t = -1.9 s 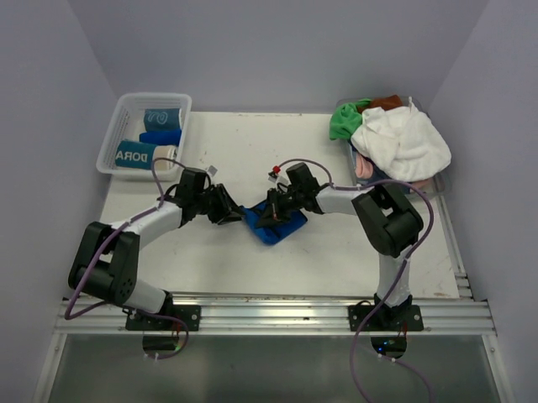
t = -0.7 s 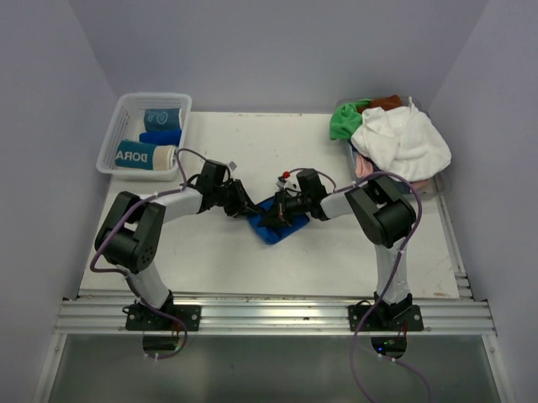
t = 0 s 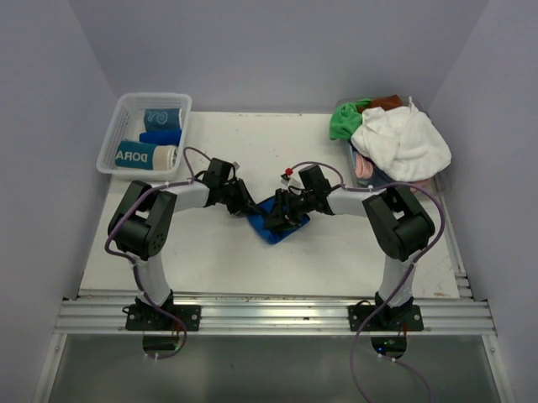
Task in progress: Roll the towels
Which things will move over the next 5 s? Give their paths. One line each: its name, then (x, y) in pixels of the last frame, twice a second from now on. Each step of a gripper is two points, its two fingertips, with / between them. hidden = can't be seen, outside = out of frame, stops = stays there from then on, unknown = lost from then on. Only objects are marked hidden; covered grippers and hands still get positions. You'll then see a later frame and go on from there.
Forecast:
blue towel: (277, 220) (277, 219) (277, 219) (276, 218) (275, 217) (275, 217) (274, 216) (274, 216) (268, 217) stops
robot's left gripper: (257, 213)/(260, 211) (257, 213)/(260, 211) (258, 213)/(260, 211) (256, 212)/(258, 211) (256, 212)/(258, 211) (256, 212)/(258, 211) (256, 212)/(258, 211) (255, 212)/(257, 211) (245, 211)/(256, 204) (229, 200)/(245, 190) (240, 220)/(251, 214)
robot's right gripper: (263, 227)/(270, 231) (263, 234)/(270, 235) (264, 235)/(264, 235) (271, 234)/(271, 234) (276, 233)/(283, 235) (259, 224)/(266, 221) (263, 233)/(273, 228) (264, 235)/(275, 229) (265, 230)/(266, 230) (263, 237)/(263, 237) (267, 235)/(267, 235)

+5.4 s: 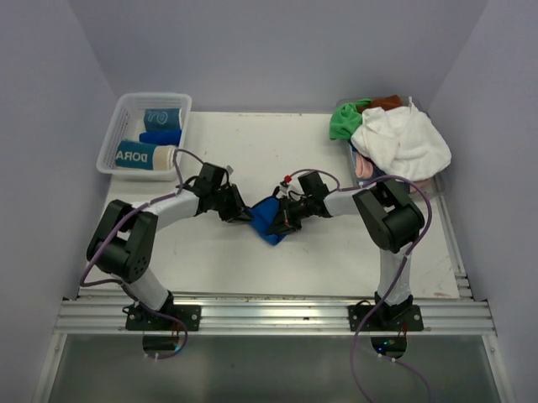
blue towel: (271, 220) (274, 220) (278, 218) (277, 218) (277, 218) (275, 217) (263, 219) (253, 227) stops
robot's left gripper: (251, 219)/(253, 218) (259, 215)/(260, 214) (262, 213)/(263, 212) (262, 213)/(263, 212) (262, 213)/(263, 212) (255, 213)/(264, 207) (228, 219)/(242, 208) (227, 228)/(241, 218) (235, 228)/(242, 223) stops
robot's right gripper: (267, 235)/(267, 235) (267, 233)/(270, 235) (268, 220)/(277, 217) (262, 232)/(270, 227) (269, 231)/(277, 225) (272, 227)/(273, 226) (257, 230)/(258, 229) (251, 236)/(252, 236) (250, 238)/(250, 239) (253, 230)/(267, 226) (245, 242)/(256, 231)

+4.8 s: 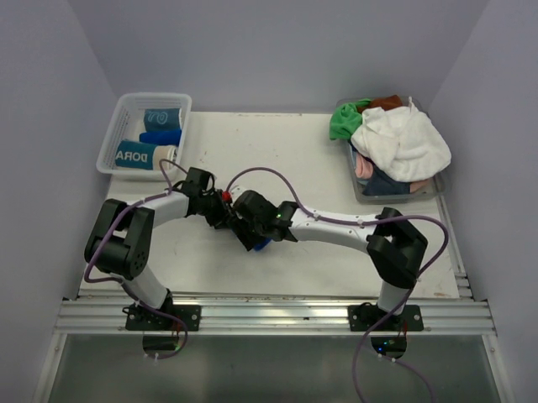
robot's left gripper: (236, 225)/(241, 221) (236, 225)/(242, 220) (232, 223)/(246, 211) (234, 223)/(246, 213) (244, 223)/(248, 220) (243, 223)/(247, 220) (241, 223)/(244, 220) (235, 226)/(248, 214) (236, 226)/(249, 213) (241, 225)/(247, 218) (241, 225)/(247, 219)
robot's right gripper: (244, 241)/(257, 230) (252, 236)/(254, 233) (255, 232)/(255, 232) (251, 233)/(251, 233) (251, 235)/(260, 236) (240, 234)/(251, 226) (250, 237)/(254, 232) (257, 230)/(257, 230) (252, 228)/(253, 228) (255, 229)/(260, 229) (243, 228)/(254, 219)

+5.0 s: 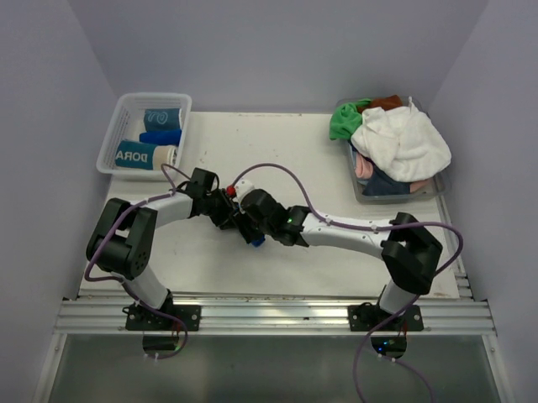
blue towel: (249, 226) hidden hidden (246, 220) (241, 208) (216, 174) (175, 124) (155, 131) (150, 150) (147, 159) (148, 161)
robot's left gripper: (241, 225)/(247, 219) (238, 227)/(248, 217) (237, 227)/(249, 215) (239, 225)/(248, 216) (240, 219)/(242, 217) (205, 143)/(206, 141) (170, 122)/(171, 120) (150, 136)/(150, 133) (142, 152)/(143, 149) (143, 158)/(143, 155) (144, 164)/(145, 158)
robot's right gripper: (242, 230)/(253, 220) (251, 235)/(254, 231) (254, 230)/(255, 229) (250, 232)/(252, 231) (249, 224)/(268, 215) (280, 208)/(303, 202) (282, 214)/(304, 209) (280, 217)/(302, 211) stops

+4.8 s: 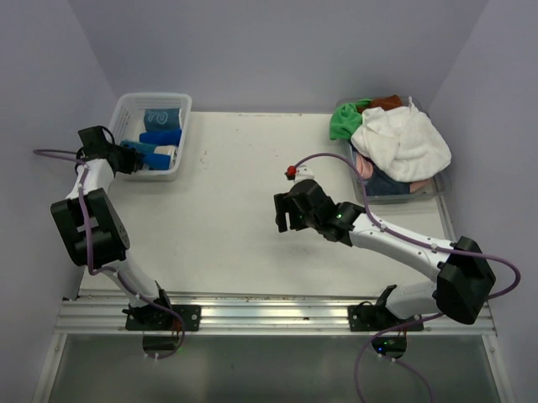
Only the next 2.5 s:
robot's left gripper: (144, 160)/(145, 156) (142, 169)/(145, 153) (134, 165)/(139, 145) (128, 158)/(134, 139) (128, 160)/(135, 144) (107, 146)/(120, 128)
robot's right gripper: (277, 220)/(299, 214) (277, 220)/(298, 214) (277, 220)/(298, 214) (276, 220)/(297, 214) (276, 220)/(297, 214) (281, 207)/(308, 201)

